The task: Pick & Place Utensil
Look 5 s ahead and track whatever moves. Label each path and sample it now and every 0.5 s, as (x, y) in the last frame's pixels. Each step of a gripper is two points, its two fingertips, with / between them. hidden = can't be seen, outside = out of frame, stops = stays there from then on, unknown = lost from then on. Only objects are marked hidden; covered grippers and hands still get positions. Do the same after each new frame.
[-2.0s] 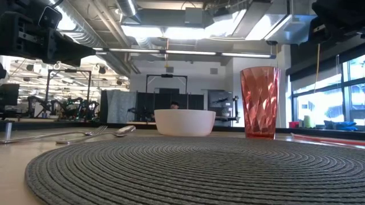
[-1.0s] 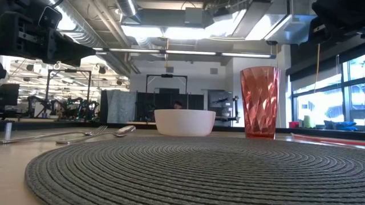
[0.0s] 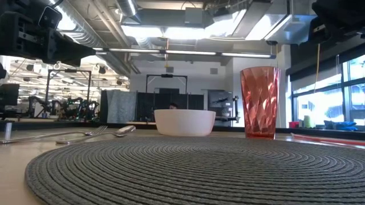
robot's left gripper: (93, 51)/(93, 51) (93, 52)/(93, 51) (93, 51)/(93, 51) (94, 44)/(94, 44) (94, 41)/(94, 41) (94, 42)/(94, 41) (98, 43)/(97, 43) (100, 41)/(100, 41) (104, 39)/(104, 39) (106, 48)/(106, 48) (107, 44)/(107, 44)
robot's right gripper: outside/(315, 2) outside/(315, 2) outside/(315, 2) outside/(315, 2) outside/(315, 2) outside/(315, 2) (317, 0)/(316, 1) (302, 13)/(301, 14) (304, 12)/(303, 13) (305, 5)/(304, 6) (305, 5)/(304, 6)

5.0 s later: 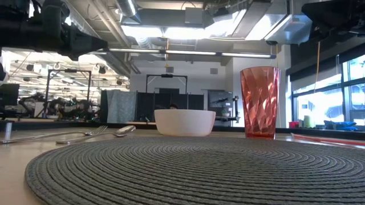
robot's left gripper: (107, 44)/(107, 44) (108, 46)/(108, 46) (107, 49)/(107, 49) (107, 49)/(107, 49) (107, 48)/(107, 48) (107, 43)/(107, 43) (107, 41)/(107, 41) (108, 37)/(108, 37) (138, 27)/(138, 27) (180, 69)/(180, 69) (181, 92)/(181, 94)
robot's right gripper: (305, 5)/(304, 6) (300, 11)/(299, 12) (299, 12)/(299, 13) (299, 13)/(299, 14) (299, 13)/(299, 14) (299, 13)/(299, 14) (299, 14)/(298, 15) (299, 14)/(298, 15) (301, 12)/(301, 12) (307, 6)/(306, 7) (309, 6)/(308, 7)

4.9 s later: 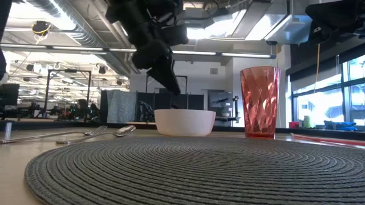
white bowl: (185, 122) (185, 122) (185, 122) (185, 122) (180, 96) (174, 62) (161, 52) (160, 59) (182, 67) (209, 77) (239, 88)
robot's left gripper: (179, 93)/(179, 94) (181, 100)/(180, 104) (183, 110)/(182, 114) (182, 117)/(181, 121) (182, 117)/(182, 117) (176, 65)/(176, 65) (145, 25)/(145, 25) (143, 50)/(143, 50) (161, 61)/(161, 61) (196, 68)/(196, 68) (201, 89)/(200, 89)

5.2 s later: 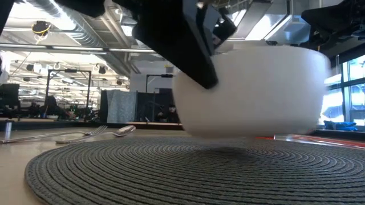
white bowl: (251, 92) (245, 109) (246, 120) stops
robot's left gripper: (214, 86)/(214, 86) (209, 104)/(208, 104) (219, 92)/(210, 92) outside (147, 2)/(147, 2) (124, 30)/(124, 30) (99, 24)/(99, 24) (98, 46)/(98, 46) (98, 50)/(98, 50) (99, 52)/(99, 52) (102, 58)/(102, 58)

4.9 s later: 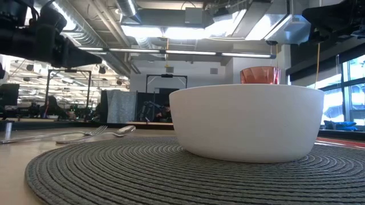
metal spoon: (102, 135) (102, 135) (102, 135) (102, 135) (101, 135) (100, 135) (99, 134) (100, 118) (100, 77) (100, 37) (88, 38)
robot's left gripper: (101, 60)/(101, 60) (107, 46)/(107, 46) (122, 72)/(122, 72) (121, 91)/(123, 89) (106, 119)/(109, 117) (110, 128)/(114, 128) (107, 141)/(111, 143) (115, 140)/(116, 140) (140, 103)/(140, 103) (121, 27)/(121, 27) (96, 35)/(96, 34)

